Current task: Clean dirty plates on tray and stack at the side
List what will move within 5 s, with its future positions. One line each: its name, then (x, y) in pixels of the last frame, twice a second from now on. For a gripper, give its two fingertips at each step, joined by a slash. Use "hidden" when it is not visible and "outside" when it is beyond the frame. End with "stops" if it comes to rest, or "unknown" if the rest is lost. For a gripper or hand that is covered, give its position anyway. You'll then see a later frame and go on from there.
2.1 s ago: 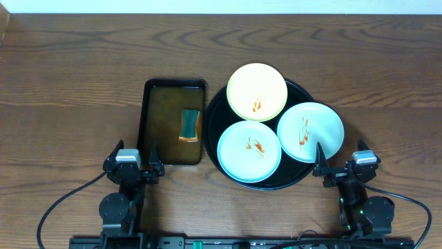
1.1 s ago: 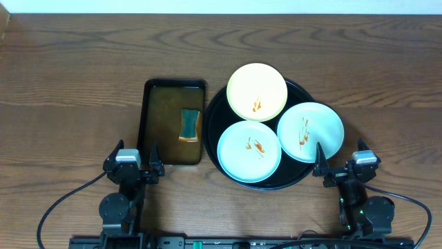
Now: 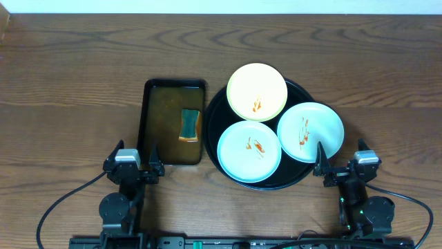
green and orange sponge: (189, 125) (189, 125) (189, 125) (189, 125) (189, 125) hidden hidden hidden hidden hidden (183, 99)
robot's left gripper: (123, 142)/(154, 142) (123, 147)/(153, 145) (126, 138)/(156, 135) (137, 122)/(165, 120) (160, 116)/(186, 115) (167, 122)/(192, 125) (170, 123)/(194, 125) (177, 126)/(195, 128) (186, 127)/(188, 127) (180, 110)/(182, 110) (178, 103)/(180, 103)
robot's right gripper: (320, 143)/(358, 140) (323, 140)/(360, 140) (319, 121)/(353, 126) (334, 121)/(368, 132) (332, 123)/(365, 134) (332, 123)/(365, 134) (332, 123)/(365, 134) (332, 123)/(365, 134) (332, 123)/(365, 134) (327, 130)/(352, 136) (323, 133)/(341, 136)

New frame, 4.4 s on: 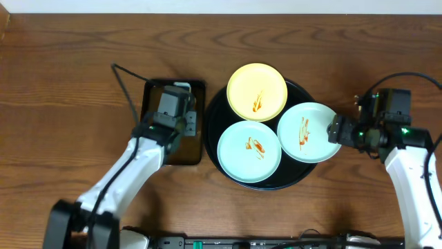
green and orange sponge: hidden (183, 99) (181, 95) (180, 94) (184, 101) (185, 110) (196, 113) (241, 119) (296, 129) (299, 137) (294, 138)
light blue plate: (311, 132) (310, 131) (308, 129) (304, 126) (304, 126) (303, 129) (301, 135) (299, 140) stops
light blue plate: (249, 151) (249, 151) (249, 151) (246, 149) (245, 148) (244, 146) (241, 144) (240, 142) (240, 142) (240, 142) (239, 138)
robot's left gripper: (181, 113)/(183, 113) (178, 104)/(180, 104) (177, 95)/(178, 95) (175, 93)/(176, 93) (182, 108)/(184, 108) (183, 110)/(185, 110) (190, 122)/(191, 121) (250, 117)/(251, 117) (294, 130)/(295, 130) (295, 146)/(296, 147) (290, 138)/(291, 139)
robot's right gripper: (328, 129)/(355, 136) (323, 132)/(342, 136) (324, 132)/(338, 135) (332, 132)/(333, 133) (333, 135)/(333, 135) (333, 137)/(333, 137) (331, 142)/(331, 142) (327, 144)/(327, 144) stops

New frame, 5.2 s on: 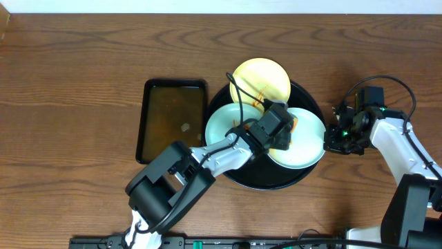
green and orange sponge: (287, 131) (298, 126) (282, 137) (281, 131) (254, 119) (190, 115) (180, 114) stops
light blue plate: (296, 138) (294, 139) (293, 137) (292, 137) (292, 138) (292, 138) (292, 138) (288, 140) (294, 136) (309, 135) (307, 125)
light blue plate: (237, 133) (235, 130) (235, 128) (235, 126) (235, 124) (235, 124) (235, 125) (235, 126) (237, 134) stops
robot's left gripper: (283, 131)/(285, 131) (295, 127)/(297, 127) (281, 131)/(282, 131) (285, 137)/(286, 138) (249, 120)/(250, 121) (181, 110)/(183, 110) (176, 110)/(178, 110) stops
robot's right gripper: (325, 146)/(325, 146) (325, 147)/(325, 147) (325, 148)/(325, 148) (323, 147)/(329, 149) (317, 139)/(329, 141) (310, 121)/(326, 120) (305, 118)/(318, 114) (310, 130)/(311, 129) (321, 128)/(321, 128) (339, 126)/(339, 126) (332, 111)/(332, 111)

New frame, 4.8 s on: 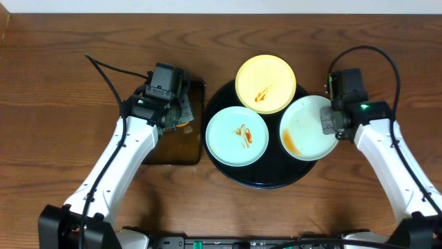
green and orange sponge: (180, 115) (180, 115) (180, 115) (180, 115) (180, 115) (180, 115) (180, 115) (189, 116) hidden hidden (256, 140)
light blue plate: (310, 128) (301, 120) (304, 113) (310, 106) (336, 109) (358, 112) (362, 111) stops
light blue plate: (237, 136) (237, 136) (237, 136) (237, 136) (237, 136) (237, 136) (237, 136) (237, 136) (240, 138) (241, 141) (243, 143)
robot's left gripper: (176, 111)/(177, 111) (176, 111)/(177, 111) (176, 111)/(177, 111) (176, 111)/(177, 111) (176, 112)/(178, 111) (176, 112)/(178, 111) (176, 111)/(178, 111) (189, 112)/(190, 112) (224, 119)/(226, 119) (251, 134)/(252, 134) (254, 136)/(255, 136)
robot's right gripper: (340, 118)/(340, 118) (331, 107)/(331, 107) (328, 101)/(328, 101) (336, 98)/(336, 98) (397, 105)/(397, 105) (374, 112)/(379, 114) (300, 113)/(323, 118) (266, 138)/(280, 138) (269, 141)/(270, 141) stops

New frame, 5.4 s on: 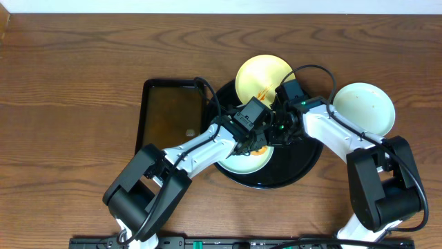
green and orange sponge: (258, 142) (246, 141) (233, 136) hidden (179, 121) (174, 122) (169, 125) (166, 129) stops
robot's left gripper: (255, 142)/(257, 142) (242, 141)/(244, 141) (219, 133)/(221, 133) (181, 118)/(182, 117) (184, 121)/(185, 121) (167, 125)/(168, 124) (165, 118)/(166, 118) (154, 132)/(175, 130) (148, 122)/(170, 120) stops
robot's right gripper: (271, 142)/(271, 142) (271, 143)/(271, 143) (272, 143)/(272, 143) (271, 142)/(277, 143) (270, 141)/(275, 141) (271, 141)/(275, 141) (271, 142)/(275, 142) (270, 142)/(275, 142) (271, 142)/(271, 142) (278, 128)/(278, 128) (270, 137)/(282, 136)

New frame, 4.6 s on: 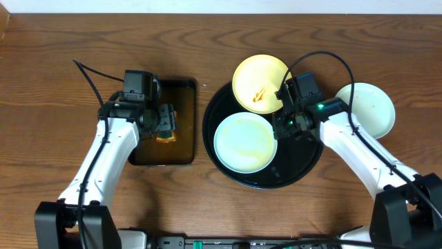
light blue plate: (246, 142) (246, 142) (244, 145) (253, 132) (280, 115) (278, 115) (285, 107) (324, 108) (363, 109) stops
robot's right gripper: (278, 128)/(278, 128) (270, 137)/(281, 136) (270, 140)/(270, 140) (280, 123)/(280, 123) (311, 105)/(311, 105) (302, 101)/(302, 101) (309, 95)/(309, 95) (403, 98)/(403, 98) (384, 93)/(396, 99) (294, 91)/(309, 92) (287, 94)/(293, 95)

